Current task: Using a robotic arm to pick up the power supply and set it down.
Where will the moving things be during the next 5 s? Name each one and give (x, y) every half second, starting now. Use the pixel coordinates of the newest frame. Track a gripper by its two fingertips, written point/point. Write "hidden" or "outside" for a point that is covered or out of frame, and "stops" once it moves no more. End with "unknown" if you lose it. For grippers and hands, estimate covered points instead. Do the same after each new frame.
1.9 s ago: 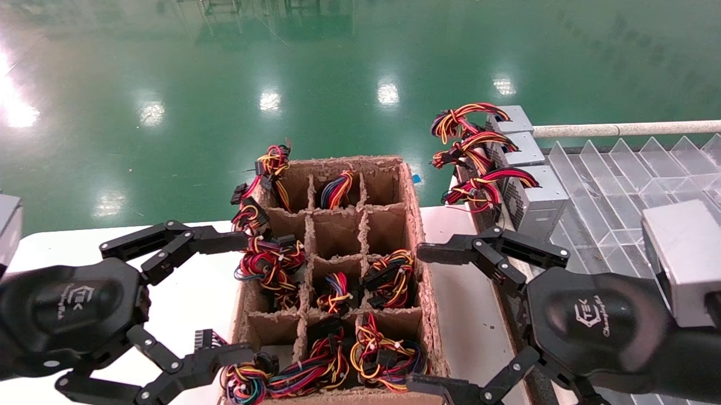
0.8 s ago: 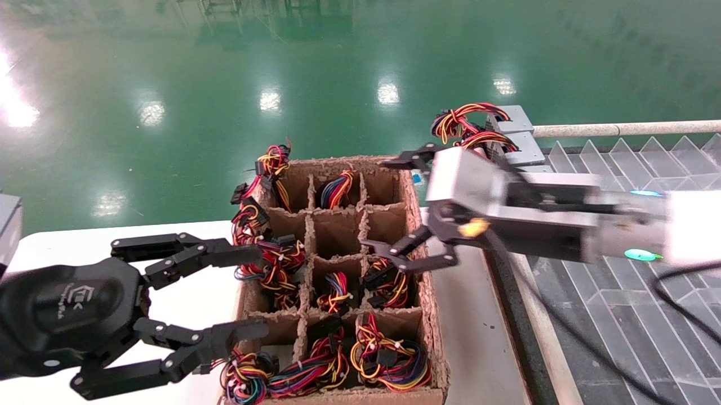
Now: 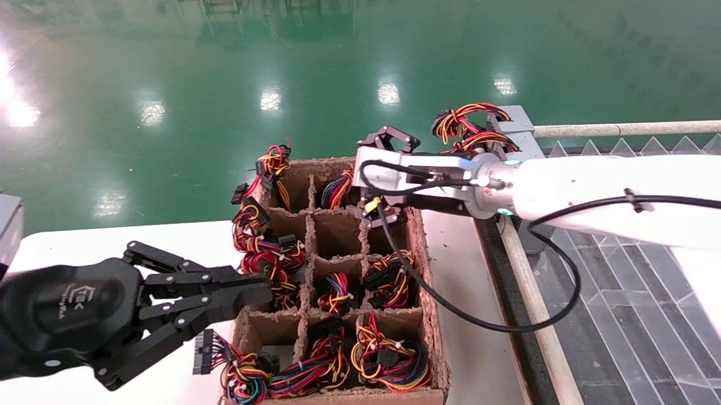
grey power supply with coloured cables: (337, 198) (337, 198) (337, 198) (334, 198) (340, 162) (376, 80) (514, 31) (609, 63) (572, 90) (577, 103) (581, 108)
robot's right gripper: (353, 219)/(359, 169) (343, 215)/(346, 172) (334, 208)/(335, 181) (332, 201)/(333, 190) (342, 143)/(344, 138) (398, 0)/outside outside outside (602, 37)/(607, 33) (608, 54)/(612, 50) (621, 52)/(625, 49)

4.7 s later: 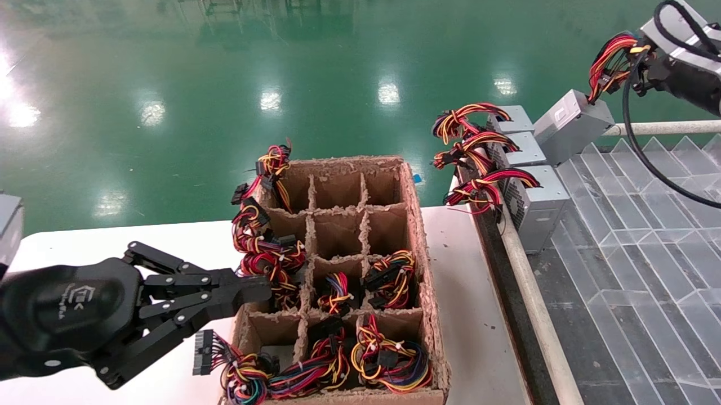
grey power supply with coloured cables: (581, 108) (580, 107) (581, 108) (578, 108) (569, 101) (569, 96) (570, 95) (571, 95) (583, 96) (553, 104) (557, 114)
robot's right gripper: (618, 54)/(622, 50) (622, 52)/(627, 48) (630, 53)/(634, 49) (618, 55)/(622, 51) (590, 39)/(594, 35) (609, 24)/(613, 20) (585, 29)/(589, 24) (593, 32)/(597, 27) (598, 36)/(602, 32) (564, 48)/(568, 44) (572, 70)/(575, 66)

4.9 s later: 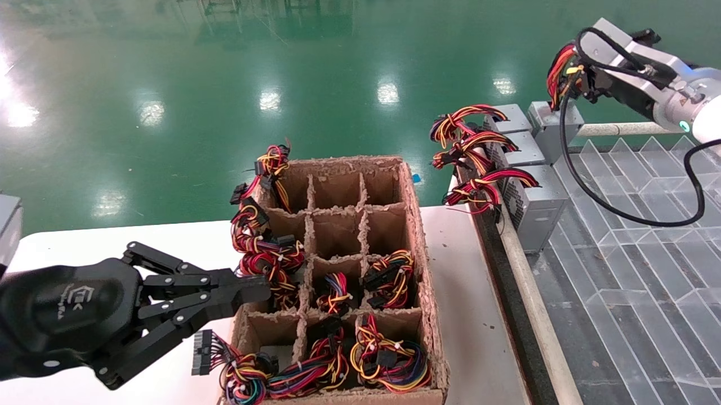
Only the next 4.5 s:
grey power supply with coloured cables: (558, 113) (557, 118) (557, 119) (557, 120) (559, 128) (569, 128) stops
robot's left gripper: (271, 291)/(270, 286) (271, 291)/(270, 286) (271, 291)/(270, 286) (271, 291)/(270, 286) (271, 291)/(270, 286) (271, 291)/(270, 286) (271, 291)/(270, 286) (270, 296)/(270, 282) (267, 317)/(265, 265) (255, 341)/(253, 248)
robot's right gripper: (572, 64)/(575, 60) (563, 88)/(566, 84) (553, 82)/(561, 73) (546, 92)/(564, 67) (511, 97)/(540, 61) (486, 68)/(521, 26) (471, 92)/(506, 52) (450, 142)/(480, 97) (426, 235)/(446, 174) (418, 394)/(420, 288)

